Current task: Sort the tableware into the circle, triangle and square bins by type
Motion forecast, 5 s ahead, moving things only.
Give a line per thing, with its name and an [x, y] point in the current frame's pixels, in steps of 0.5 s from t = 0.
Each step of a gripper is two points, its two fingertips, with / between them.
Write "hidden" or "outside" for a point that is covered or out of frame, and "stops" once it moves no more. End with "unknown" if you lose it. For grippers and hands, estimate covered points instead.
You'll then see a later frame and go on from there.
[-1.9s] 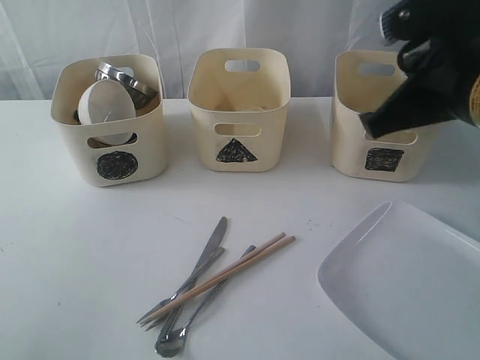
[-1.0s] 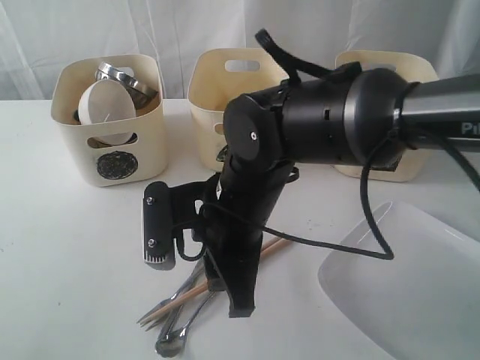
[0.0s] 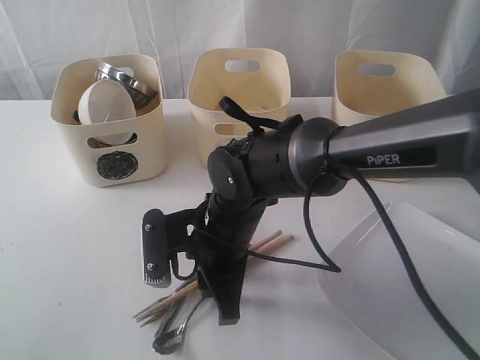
wooden chopstick: [216, 277] [224, 270] [232, 222] [241, 110] [252, 28] [270, 66] [259, 101] [246, 128] hidden hidden hidden
wooden chopstick: [211, 277] [211, 268] [211, 263] [211, 263] [211, 263] [211, 263] [211, 263] [211, 263] [210, 262] [208, 257] [210, 261]
metal fork: [179, 286] [178, 276] [178, 270] stops
robot's right gripper: [209, 298]/[206, 270] [206, 283]/[206, 280] [203, 270]/[203, 267] [140, 22]/[142, 19] outside [284, 7]/[286, 7] [254, 21]/[274, 22] [227, 122]/[228, 122] [203, 274]/[200, 258] [214, 270]/[210, 254] [206, 261]/[202, 244]

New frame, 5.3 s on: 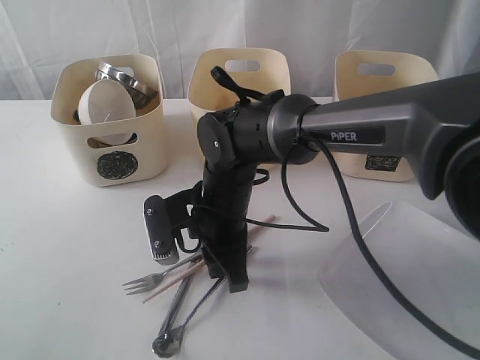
wooden chopstick: [209, 259] [213, 265] [201, 218] [200, 120] [237, 45] [248, 52] [234, 80] [229, 89] stops
long metal spoon: [201, 303] [202, 304] [210, 310] [213, 313] stops
robot's right gripper: [216, 276]/[210, 256] [214, 278]/[209, 259] [209, 258]/[207, 253] [150, 49]/[153, 43] outside [272, 15]/[277, 16] [248, 15]/[270, 16] [261, 109]/[261, 109] [229, 322]/[221, 291] [223, 326]/[214, 294] [220, 320]/[217, 309]

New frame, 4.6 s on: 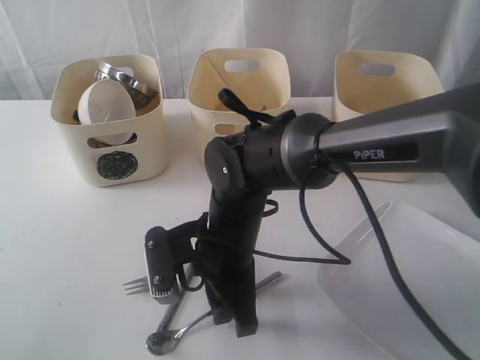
wooden chopstick: [229, 89] [229, 89] [229, 89] hidden [229, 89] [229, 89] [229, 89] [225, 81] stops
long metal spoon: [213, 313] [214, 313] [196, 270] [175, 142] [200, 52] [241, 30] [237, 53] hidden hidden hidden hidden
metal fork: [175, 268] [179, 272] [185, 268] stops
robot's right gripper: [221, 323]/[213, 293] [222, 322]/[220, 317] [203, 276]/[201, 271] [158, 132]/[161, 128] [196, 27]/[201, 25] [244, 20]/[248, 21] [229, 38]/[235, 38] [233, 93]/[242, 92] [209, 170]/[209, 170] [173, 289]/[186, 263] [167, 279]/[179, 254]

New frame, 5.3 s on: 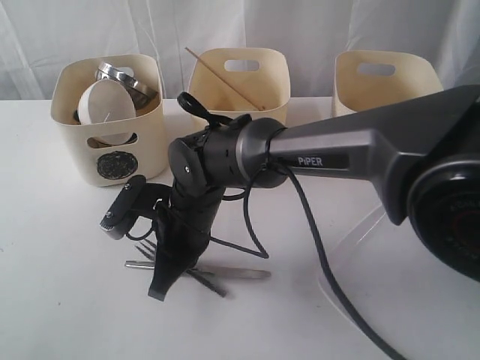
metal fork: [181, 268] [179, 254] [175, 232] [199, 77] [224, 44] [240, 55] [231, 113] [235, 128] hidden hidden hidden
metal table knife: [198, 269] [194, 267] [188, 263] stops
robot's right gripper: [172, 270]/[176, 262] [171, 257]/[172, 255] [167, 231]/[168, 228] [196, 54]/[197, 53] [240, 14]/[241, 15] [238, 43]/[238, 43] [228, 43]/[242, 47] [293, 91]/[293, 91] [151, 217]/[151, 216] [148, 321]/[149, 317] [182, 314]/[182, 292]

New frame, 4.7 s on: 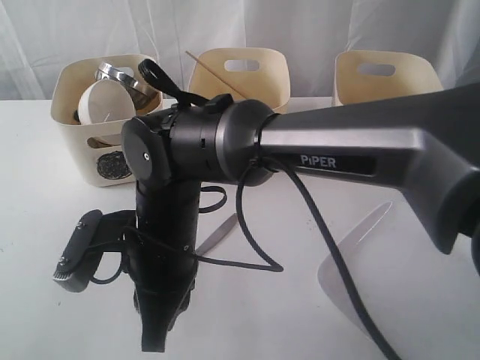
metal table knife: [188, 263] [188, 263] [188, 263] [188, 263] [188, 263] [192, 269] [193, 271] [196, 274] [198, 278] [205, 279] [207, 267]
robot's right gripper: [157, 331]/[160, 311] [183, 315]/[181, 287] [189, 291]/[177, 261] [169, 292]/[159, 261] [176, 297]/[171, 266] [178, 299]/[174, 277] [183, 302]/[176, 274] [178, 318]/[173, 288] [192, 306]/[187, 280] [193, 300]/[191, 292] [190, 288]/[189, 279]

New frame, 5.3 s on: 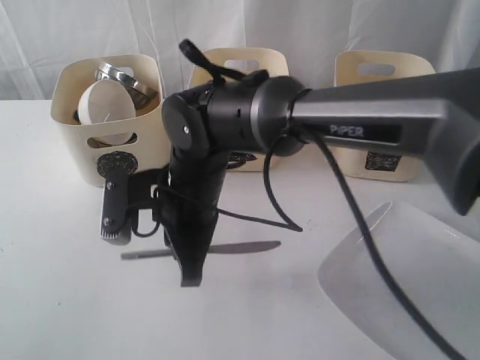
metal table knife: [201, 250] [208, 139] [220, 48] [230, 45] [217, 83] hidden hidden hidden hidden hidden hidden
robot's right gripper: [180, 256]/[180, 248] [187, 109]/[193, 103] [211, 14]/[219, 12] [231, 18]/[238, 16] [232, 30]/[254, 26] [235, 39]/[241, 38] [291, 17]/[291, 17] outside outside outside outside

